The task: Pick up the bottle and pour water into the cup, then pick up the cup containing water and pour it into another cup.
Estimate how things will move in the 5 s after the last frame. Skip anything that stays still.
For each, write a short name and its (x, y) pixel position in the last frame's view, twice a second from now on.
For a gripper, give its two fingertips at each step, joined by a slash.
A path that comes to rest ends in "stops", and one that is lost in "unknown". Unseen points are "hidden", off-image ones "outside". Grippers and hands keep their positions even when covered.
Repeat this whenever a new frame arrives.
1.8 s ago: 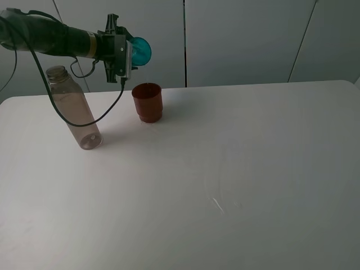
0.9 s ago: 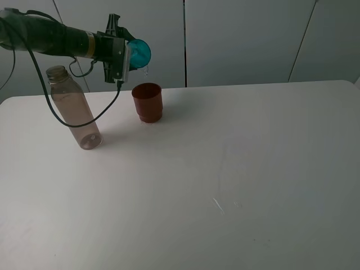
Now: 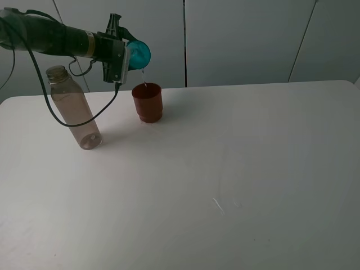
teal translucent cup: (137, 55) (136, 56) (136, 56) (138, 57) (138, 58) (137, 58) (137, 59) (137, 59) (139, 57) (138, 7) (156, 0)
black two-finger gripper: (135, 69)/(140, 42) (134, 69)/(140, 42) (133, 69)/(141, 42) (134, 70)/(143, 43) (133, 70)/(144, 43) (132, 70)/(145, 44) (130, 70)/(146, 44) (130, 69)/(146, 44) (137, 70)/(147, 42) (151, 21)/(144, 2) (170, 0)/(163, 0)

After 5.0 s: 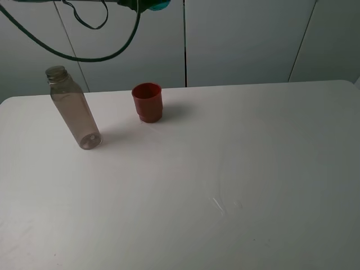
teal translucent cup: (156, 0) (212, 20) (234, 76) (241, 103) (239, 122) (237, 134) stops
black two-finger gripper: (170, 0)/(163, 0) (228, 27)/(220, 12) (248, 93)/(240, 75) (256, 123)/(249, 101) (251, 143)/(248, 119) (245, 155)/(245, 131) (245, 158)/(244, 131) (255, 130)/(252, 102) outside outside outside

